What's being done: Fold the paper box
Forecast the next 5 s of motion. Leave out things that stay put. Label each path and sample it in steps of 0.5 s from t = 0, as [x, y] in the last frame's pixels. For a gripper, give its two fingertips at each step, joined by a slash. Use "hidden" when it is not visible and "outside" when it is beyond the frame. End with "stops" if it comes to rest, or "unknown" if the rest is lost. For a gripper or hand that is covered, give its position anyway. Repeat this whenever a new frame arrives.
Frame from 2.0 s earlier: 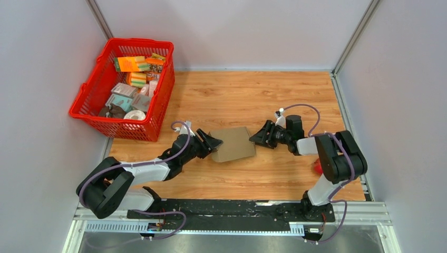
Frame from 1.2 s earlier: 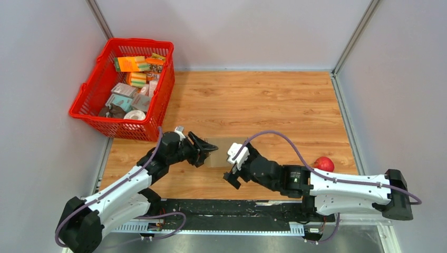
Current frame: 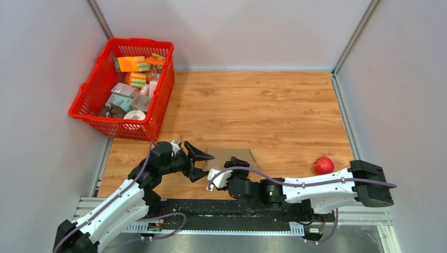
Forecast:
robot's left gripper: [210, 171]/[213, 157] [186, 161]/[192, 155] [198, 162]/[204, 164] [207, 153]/[212, 156] [212, 152]/[215, 155] [214, 153]/[214, 153] [215, 154]/[215, 154] [215, 154]/[215, 154] [213, 156]/[213, 156] stops
robot's right gripper: [227, 170]/[232, 158] [234, 172]/[240, 161] [231, 173]/[238, 163] [231, 171]/[237, 162] [230, 171]/[236, 162] [230, 170]/[236, 162] [230, 171]/[236, 162] [229, 171]/[236, 162] [228, 171]/[236, 160] [242, 173]/[258, 163] [258, 176]/[261, 175]

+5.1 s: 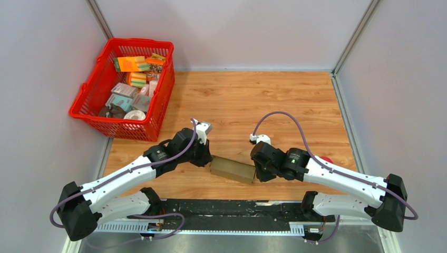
robot's left gripper: [212, 159]/[212, 159] [214, 160]/[214, 160] [214, 160]/[214, 160] [215, 160]/[215, 160] [215, 160]/[215, 160] [215, 159]/[215, 159] [209, 161]/[215, 163] [201, 158]/[211, 158] [210, 154]/[216, 153] [213, 159]/[214, 158] [204, 158]/[213, 157]
robot's right gripper: [258, 176]/[259, 176] [256, 175]/[257, 175] [254, 175]/[254, 175] [255, 179]/[255, 179] [255, 181]/[255, 181] [255, 184]/[255, 184] [249, 177]/[260, 174] [254, 163]/[268, 168] [252, 161]/[259, 165] [252, 166]/[256, 168] [249, 166]/[260, 170]

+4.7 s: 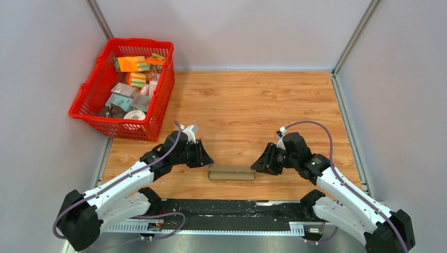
robot's left gripper: [210, 162]/[213, 161] [203, 160]/[211, 159] [201, 156]/[211, 155] [207, 157]/[214, 156] [210, 159]/[212, 159] [206, 161]/[210, 161] [203, 159]/[209, 159] [207, 166]/[211, 166] [204, 167]/[211, 167] [207, 169]/[210, 169] [204, 167]/[212, 167]

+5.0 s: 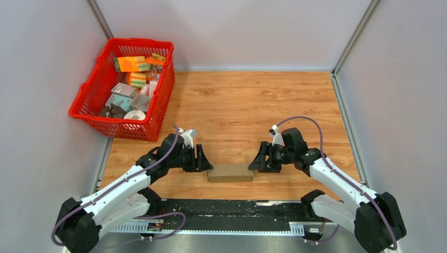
brown paper box: [230, 173] [234, 165] [234, 150] [235, 158] [236, 158] [237, 155] [238, 152] [237, 102] [236, 81] [233, 80] [229, 84]
robot's left gripper: [204, 167]/[212, 167] [213, 159]/[217, 159] [209, 147]/[218, 147] [194, 152]/[204, 153] [189, 137]/[200, 141] [210, 160]/[219, 160] [218, 156]/[224, 156] [222, 102]/[228, 101] [222, 79]/[227, 77] [215, 74]/[226, 71] [204, 79]/[215, 77]
robot's right gripper: [249, 168]/[258, 170] [248, 159]/[255, 161] [247, 144]/[258, 144] [254, 149]/[269, 149] [266, 137]/[283, 136] [251, 159]/[266, 160] [249, 156]/[257, 158] [249, 109]/[256, 111] [246, 86]/[254, 89] [241, 73]/[254, 76] [246, 82]/[260, 85]

